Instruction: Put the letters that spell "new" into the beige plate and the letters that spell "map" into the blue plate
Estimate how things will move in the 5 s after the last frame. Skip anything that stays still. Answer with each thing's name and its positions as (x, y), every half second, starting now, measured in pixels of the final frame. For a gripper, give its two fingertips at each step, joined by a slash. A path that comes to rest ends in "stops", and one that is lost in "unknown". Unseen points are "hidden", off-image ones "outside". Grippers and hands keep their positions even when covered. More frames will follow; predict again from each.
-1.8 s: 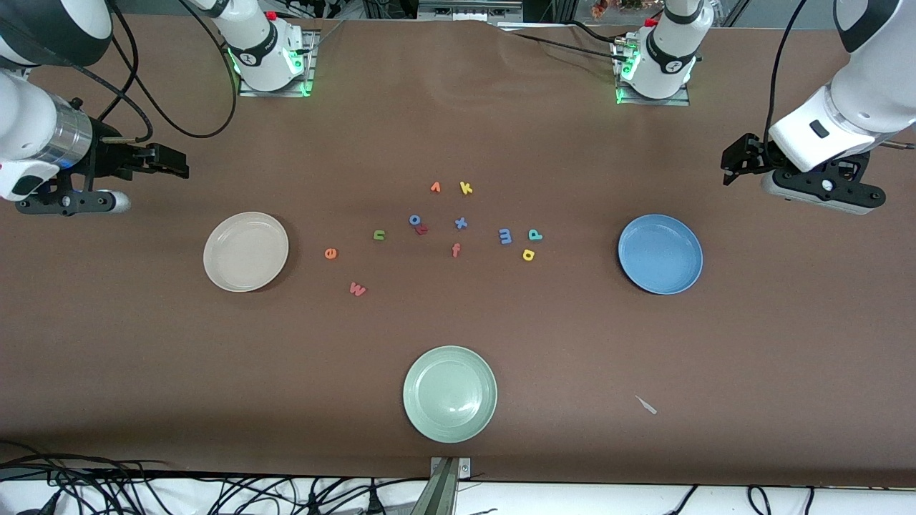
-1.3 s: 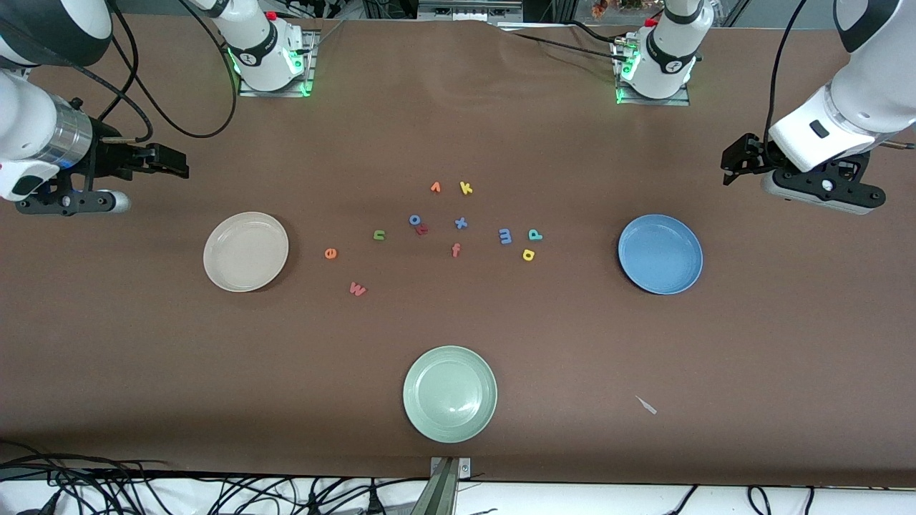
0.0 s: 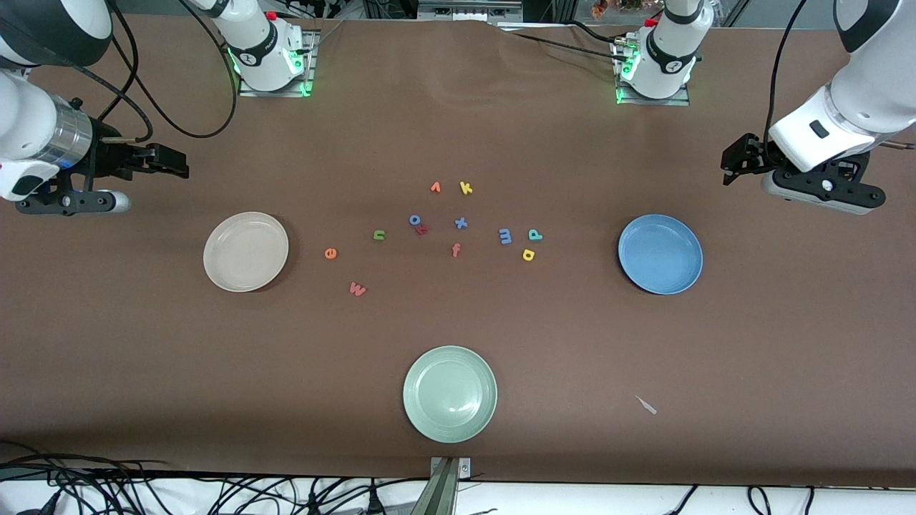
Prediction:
robot's left gripper: (727, 180)/(784, 193) (727, 180)/(784, 193) (729, 180)/(786, 194) (727, 189)/(784, 202) (685, 214)/(738, 224) (595, 237)/(643, 245) (510, 237)/(551, 242) (501, 252)/(535, 257) (508, 255)/(537, 258) stops
robot's right gripper: (134, 175)/(185, 174) (134, 175)/(185, 174) (134, 175)/(185, 174) (134, 175)/(185, 174) (134, 175)/(186, 173) (135, 176)/(186, 174) (154, 185)/(204, 182) (225, 226)/(270, 221) (261, 239)/(304, 239) (293, 242)/(333, 245) (303, 251)/(340, 254)

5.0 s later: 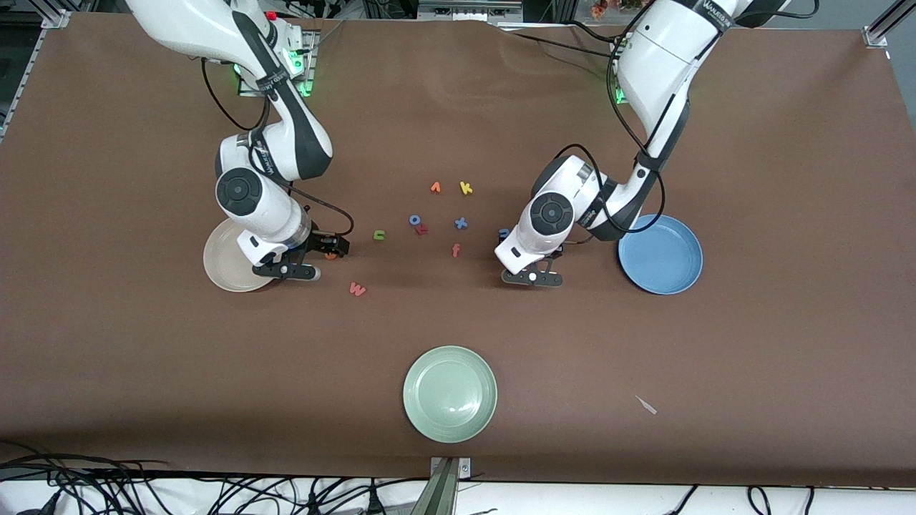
robot's left gripper: (512, 253)/(537, 256) (520, 255)/(530, 256) (543, 273)/(554, 274) (599, 276)/(610, 278) (648, 268)/(660, 271) (641, 257)/(669, 263) (581, 236)/(618, 252) (533, 212)/(561, 239) (523, 226)/(539, 258) (528, 225)/(538, 256) (532, 228)/(536, 240)
robot's right gripper: (304, 251)/(341, 254) (309, 253)/(344, 256) (314, 254)/(344, 257) (323, 257)/(340, 258) (326, 258)/(337, 259) (326, 254)/(337, 255) (295, 246)/(307, 248) (251, 247)/(266, 249) (240, 245)/(278, 249) (270, 245)/(308, 251) (309, 237)/(346, 247)

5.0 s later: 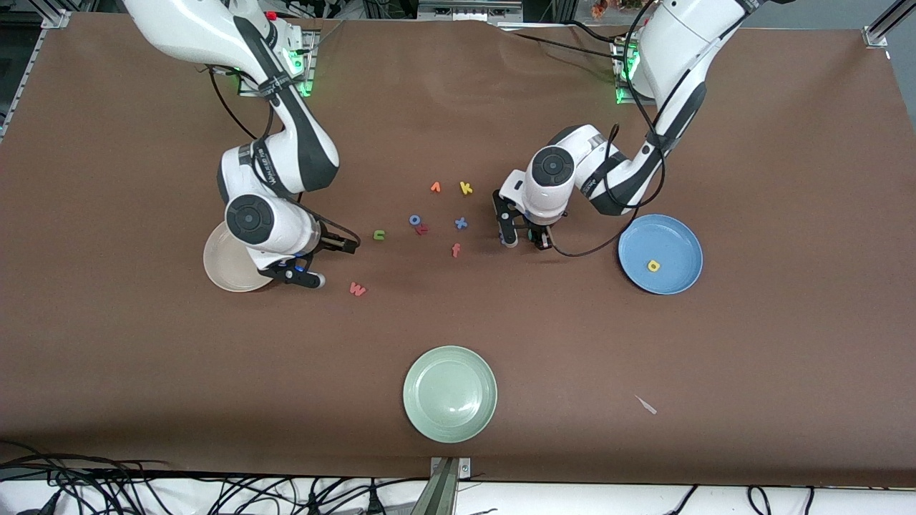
robot's left gripper: (532, 228)/(536, 240) (546, 239)/(550, 249) (635, 254)/(643, 263) (665, 231)/(673, 238) (651, 228)/(675, 247) (584, 224)/(618, 242) (504, 208)/(541, 210) (478, 227)/(513, 220) (486, 237)/(519, 234) (496, 237)/(508, 236) (514, 240)/(524, 239)
robot's right gripper: (310, 237)/(347, 247) (325, 257)/(360, 268) (335, 273)/(368, 284) (341, 279)/(374, 290) (348, 283)/(367, 289) (351, 285)/(365, 289) (339, 282)/(353, 287) (289, 259)/(304, 263) (242, 236)/(258, 240) (230, 235)/(267, 242) (274, 238)/(312, 247)

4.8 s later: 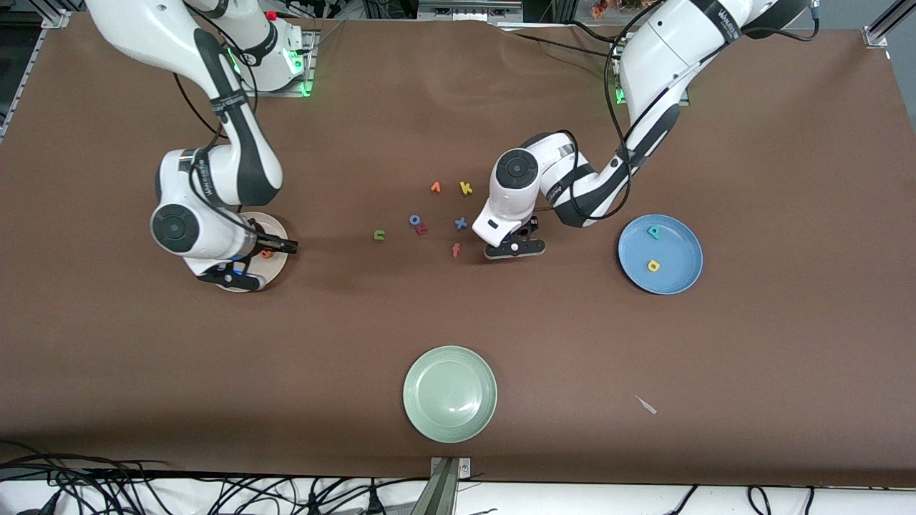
robot's left gripper: (500, 238)/(511, 237) (542, 246)/(553, 246) (607, 260)/(619, 263) (624, 249)/(635, 252) (638, 247)/(649, 250) (625, 246)/(660, 255) (650, 266)/(695, 275) (664, 266)/(716, 274) (706, 222)/(762, 230) (719, 201)/(775, 206) (731, 201)/(788, 207)
robot's right gripper: (253, 239)/(290, 246) (303, 232)/(340, 241) (340, 217)/(376, 228) (360, 217)/(395, 224) (359, 215)/(393, 219) (365, 221)/(394, 225) (368, 230)/(395, 233) (371, 234)/(391, 236) (376, 235)/(386, 236) (353, 238)/(364, 240) (277, 242)/(289, 242)

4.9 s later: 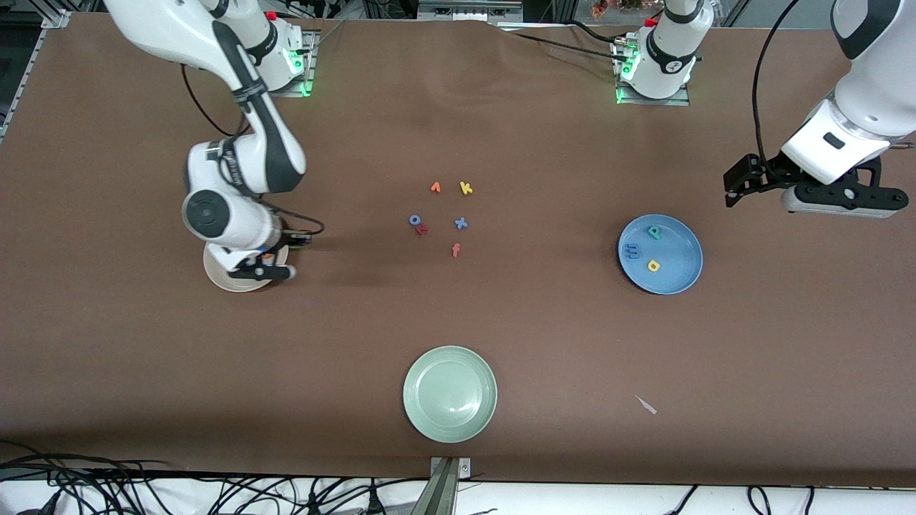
robot's right gripper: (285, 242)/(297, 242) (242, 242)/(262, 241) (227, 248)/(266, 246) (229, 251)/(268, 248) (231, 251)/(271, 248) (224, 242)/(266, 239) (207, 231)/(251, 227) (162, 207)/(209, 203) (129, 181)/(181, 177) (113, 184)/(166, 181) (111, 181)/(164, 179)

